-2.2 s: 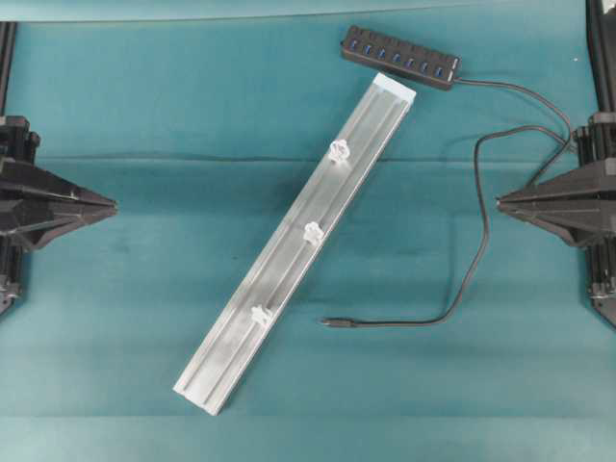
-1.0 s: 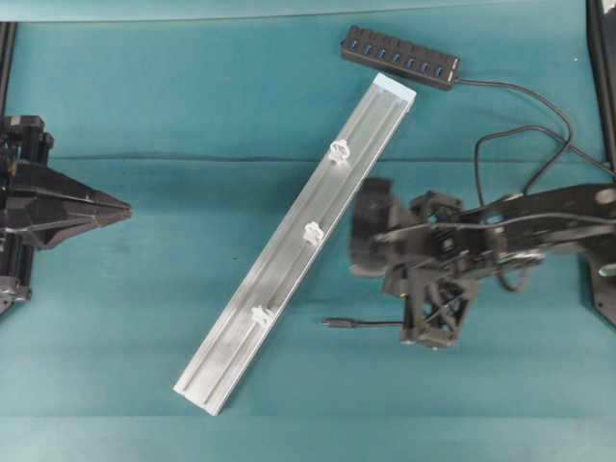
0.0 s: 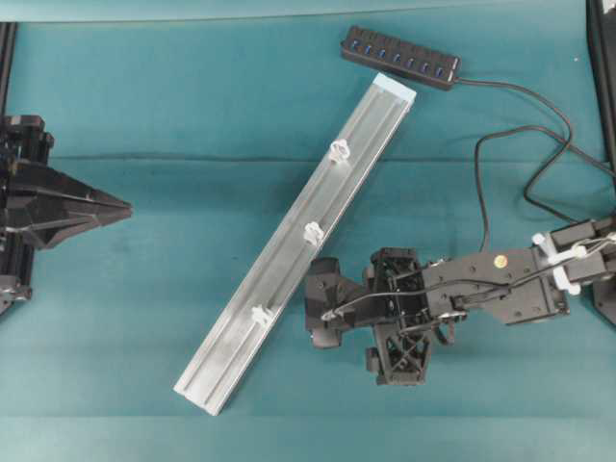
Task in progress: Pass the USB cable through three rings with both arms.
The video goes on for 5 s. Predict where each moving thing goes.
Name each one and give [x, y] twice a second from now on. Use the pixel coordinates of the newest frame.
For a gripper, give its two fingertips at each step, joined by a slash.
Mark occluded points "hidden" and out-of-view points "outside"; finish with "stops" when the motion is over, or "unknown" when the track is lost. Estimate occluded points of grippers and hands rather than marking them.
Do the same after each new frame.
black USB cable: [480, 193] [480, 193] [480, 193] [480, 193] [483, 191] [486, 190] [506, 172] [529, 143] [539, 113] [534, 103] [531, 100]
robot's left gripper: [121, 207]/[121, 207] [121, 206]/[121, 207] [120, 206]/[120, 206] [119, 201]/[119, 201] [118, 200]/[118, 200] [118, 199]/[118, 200] [117, 199]/[117, 199] [116, 198]/[116, 198] [130, 204]/[130, 204] [146, 195]/[146, 195] [149, 189]/[148, 197]
robot's right gripper: [371, 360]/[369, 304] [367, 354]/[366, 299] [366, 344]/[366, 304] [367, 339]/[367, 313] [368, 339]/[368, 328] [369, 339]/[368, 328] [384, 288]/[384, 275] [423, 189]/[420, 178] [433, 94]/[427, 83] [433, 63]/[427, 54] [421, 71]/[414, 62]

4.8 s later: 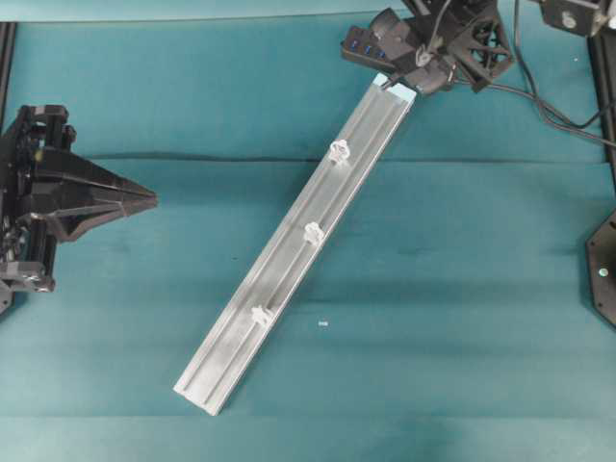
black USB cable: [532, 101] [527, 99] [521, 97] [515, 96] [512, 96] stops
robot's left gripper: [147, 193]/[147, 194] [169, 163]/[167, 203] [202, 127]/[207, 192] [201, 112]/[209, 175] [214, 115]/[224, 176] [262, 99]/[279, 152] [287, 133]/[311, 168] [315, 144]/[341, 177] [324, 149]/[351, 181] [329, 152]/[353, 180] [340, 162]/[343, 166]
robot's right gripper: [424, 65]/[417, 56] [410, 89]/[402, 81] [388, 105]/[381, 97] [379, 123]/[372, 115] [367, 136]/[359, 129] [361, 145]/[353, 137] [359, 148]/[352, 140] stops

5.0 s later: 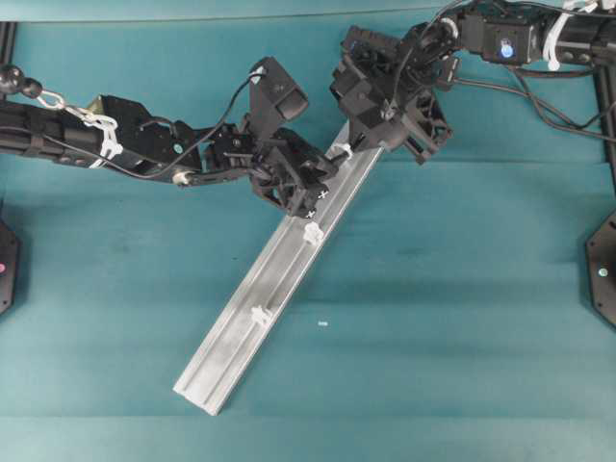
black USB cable: [508, 96] [508, 96] [508, 96] [504, 96] [498, 97] [492, 96] stops
robot's left gripper: [339, 162]/[342, 165] [339, 162]/[342, 165] [339, 161]/[342, 164] [322, 177]/[325, 180] [310, 187]/[312, 191] [307, 189]/[310, 192] [313, 187]/[316, 190] [316, 187]/[319, 190] [316, 185]/[319, 188] [300, 175]/[331, 206] [227, 168]/[248, 203]
robot's right gripper: [360, 151]/[353, 143] [355, 145]/[348, 137] [377, 167]/[346, 119] [375, 155]/[348, 105] [354, 169]/[326, 119] [348, 180]/[321, 135] [338, 183]/[315, 144] [330, 174]/[326, 168] [330, 174]/[326, 168] [330, 175]/[326, 169] [342, 182]/[337, 177]

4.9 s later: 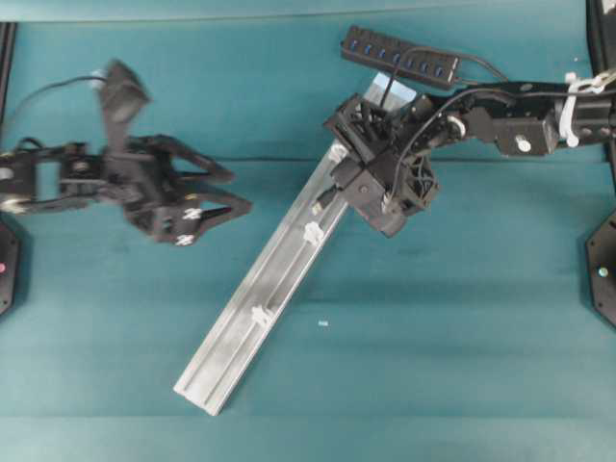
black USB cable: [490, 98] [487, 99] [485, 100] [483, 101] [482, 101] [482, 101] [481, 102] [480, 103] [479, 104] [476, 106] [472, 111]
robot's left gripper: [235, 170]/[259, 205] [200, 189]/[224, 227] [194, 189]/[216, 228] [193, 189]/[216, 228] [193, 190]/[216, 229] [193, 190]/[216, 229] [193, 190]/[216, 229] [193, 190]/[216, 228] [196, 190]/[218, 228] [197, 192]/[218, 231] [212, 204]/[231, 245]
robot's right gripper: [341, 181]/[336, 176] [343, 192]/[338, 187] [340, 200]/[335, 196] [339, 203]/[334, 199] [343, 203]/[338, 198] [343, 199]/[337, 195] [337, 196]/[332, 193] [338, 198]/[333, 194] [334, 202]/[328, 198] [329, 208]/[323, 204] [321, 224]/[315, 220]

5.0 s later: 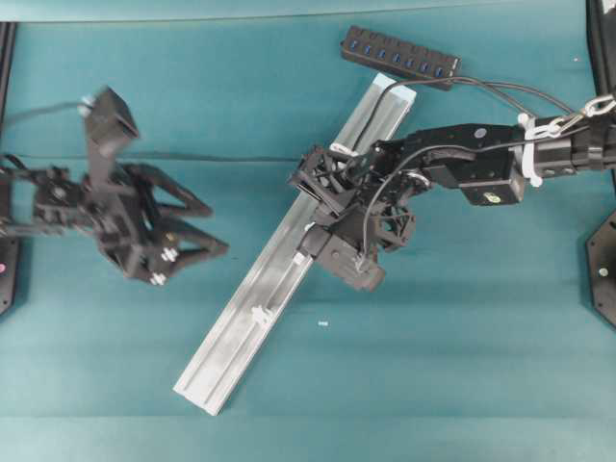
black USB cable: [472, 111] [472, 111] [472, 111] [472, 111] [472, 111] [471, 112] [467, 115] [462, 120] stops
robot's left gripper: [212, 205]/[231, 246] [263, 226]/[286, 265] [302, 222]/[328, 258] [303, 229]/[320, 252] [303, 243]/[306, 248] [303, 243]/[306, 247] [300, 256]/[303, 259] [274, 274]/[277, 278] stops
robot's right gripper: [321, 224]/[315, 220] [319, 222]/[313, 218] [320, 221]/[314, 217] [320, 220]/[314, 216] [319, 220]/[314, 216] [332, 223]/[318, 211] [342, 225]/[304, 183] [338, 240]/[300, 200] [321, 270]/[283, 233] [297, 257]/[288, 249] [299, 255]/[293, 249]

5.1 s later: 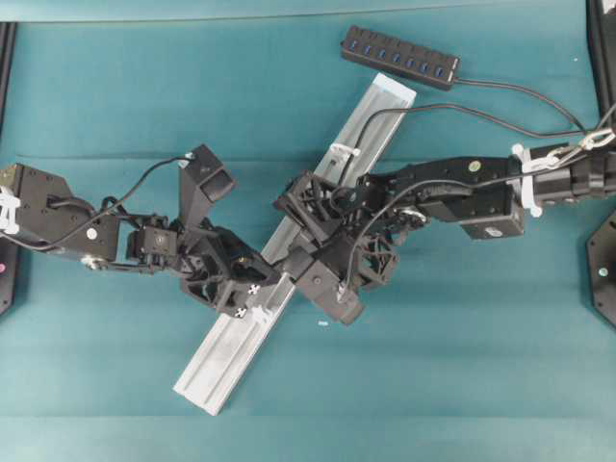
black USB cable: [462, 122] [460, 125] [459, 127] [457, 129] [455, 130] [454, 132] [451, 135] [448, 141] [446, 145] stops
robot's left gripper: [278, 271]/[281, 275] [262, 257]/[288, 292] [220, 264]/[243, 304] [206, 275]/[226, 317] [195, 307]/[212, 353] [193, 307]/[210, 353] [196, 308]/[214, 354] [206, 311]/[224, 357] [223, 317]/[242, 361] [241, 323]/[262, 366] [252, 305]/[272, 343]
robot's right gripper: [300, 254]/[294, 249] [303, 248]/[297, 242] [298, 256]/[292, 251] [298, 271]/[291, 267] [289, 271]/[282, 266] [289, 277]/[282, 272] [280, 281]/[273, 277] [277, 296]/[270, 291] [267, 304]/[260, 299] stops

